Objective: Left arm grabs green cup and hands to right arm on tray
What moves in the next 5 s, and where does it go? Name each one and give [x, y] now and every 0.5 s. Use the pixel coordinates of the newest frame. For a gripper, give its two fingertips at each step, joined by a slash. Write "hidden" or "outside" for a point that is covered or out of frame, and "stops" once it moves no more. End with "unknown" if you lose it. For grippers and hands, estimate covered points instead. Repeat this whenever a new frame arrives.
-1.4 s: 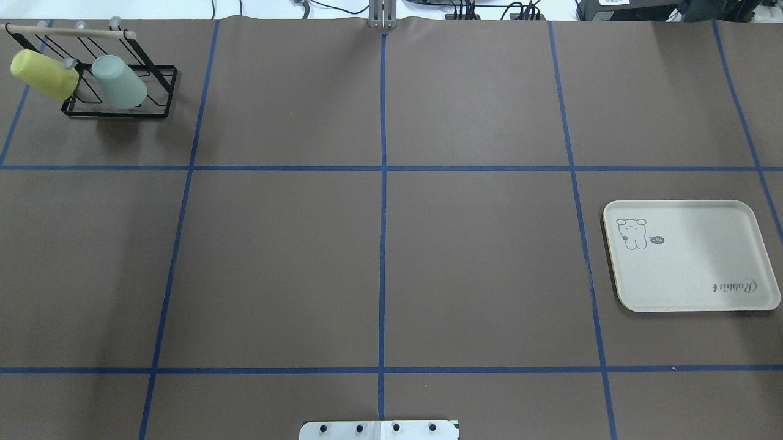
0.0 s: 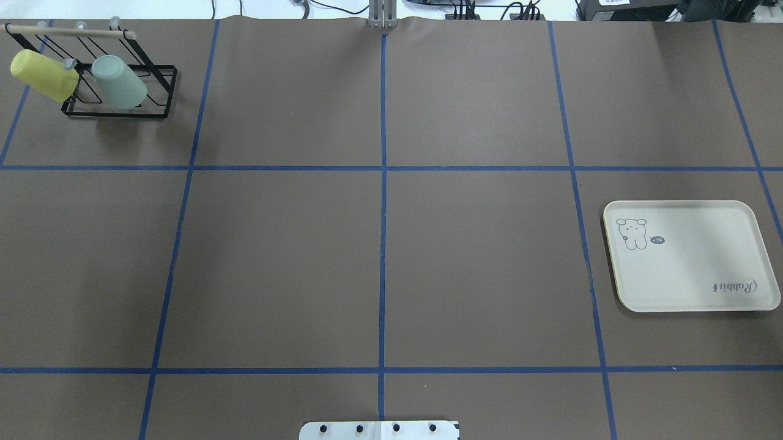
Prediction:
pale green cup: [119, 82] [119, 82] [119, 82] [119, 82] [119, 82] [119, 82] [119, 82] [119, 82] [116, 81] [114, 72] [93, 60]
robot's left gripper: outside outside outside [13, 38]/[57, 44] [59, 43]/[104, 49] [83, 56]/[129, 65] [90, 64]/[135, 74] [90, 66]/[135, 76] [95, 68]/[127, 76] [96, 56]/[129, 64] [65, 44]/[103, 55]
robot's right gripper: outside outside [743, 114]/outside [702, 115]/[746, 100] stops

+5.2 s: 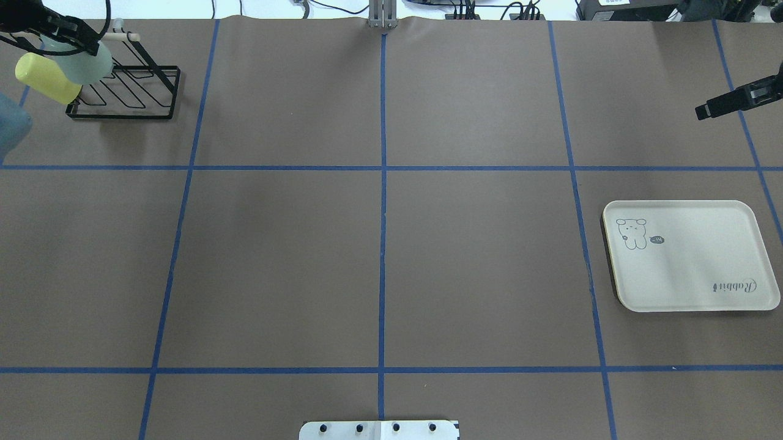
pale green cup: [80, 55] [128, 60] [176, 65] [223, 66] [272, 76] [295, 87] [311, 108] [326, 128] [331, 132] [334, 136] [336, 139]
robot's left gripper: [50, 34]/[90, 47] [67, 30]/[107, 38] [144, 50]/[179, 48] [202, 58]/[232, 50] [253, 74]/[277, 57] [278, 89]/[294, 63] [298, 110]/[309, 80] [311, 134]/[322, 102] [317, 138]/[328, 104] [318, 139]/[330, 105] [322, 145]/[334, 112]
robot's right gripper: [698, 113]/[742, 99] [655, 99]/[700, 91] [590, 77]/[630, 78] [544, 77]/[574, 88] [509, 87]/[523, 105] [475, 116]/[466, 135] [426, 114]/[410, 141] [414, 105]/[399, 134] [391, 96]/[381, 129] [376, 98]/[369, 127] [357, 102]/[355, 125]

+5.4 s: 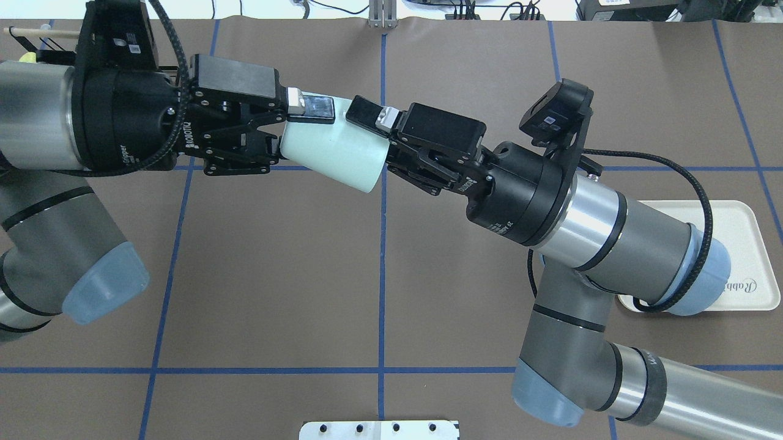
pale green cup: [336, 141] [339, 138] [342, 137] [349, 137] [371, 134] [415, 123] [476, 116] [567, 115] [649, 129] [700, 162] [727, 185]
robot's left gripper: [322, 145]/[335, 112] [322, 145]/[335, 112] [321, 148]/[336, 106] [325, 142]/[343, 93] [321, 140]/[338, 93] [316, 136]/[334, 90] [304, 135]/[326, 100] [245, 139]/[275, 124] [132, 114]/[174, 114] outside/[39, 137] outside
robot's right gripper: [349, 107]/[350, 126] [346, 111]/[347, 125] [347, 112]/[347, 114] [350, 113]/[350, 115] [372, 118]/[372, 120] [413, 111]/[413, 113] [463, 93]/[464, 95] [546, 95]/[548, 96] [625, 120]/[628, 120] [680, 162]/[683, 162] [703, 186]/[705, 186]

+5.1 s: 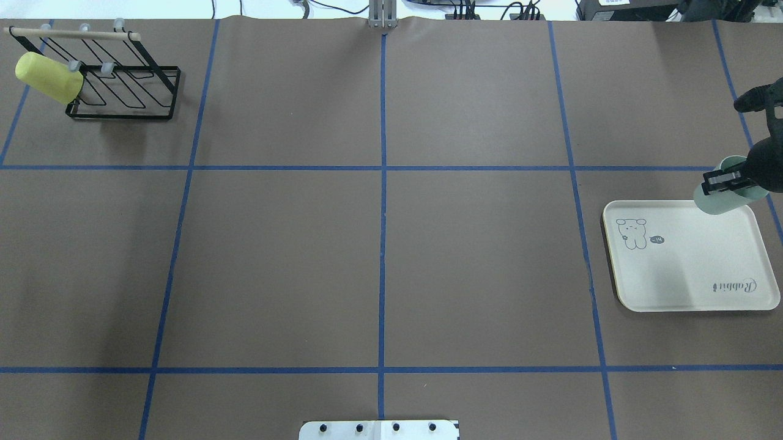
pale green cup: [730, 188] [737, 197] [727, 211] [715, 226] [702, 232] [695, 234] stops
robot's right gripper: [704, 189]/[707, 189] [711, 198]/[713, 198] [721, 212]/[724, 211] [696, 225]/[698, 225] [681, 233]/[684, 233] [665, 233]/[696, 228] [700, 215]/[747, 205] outside outside outside outside

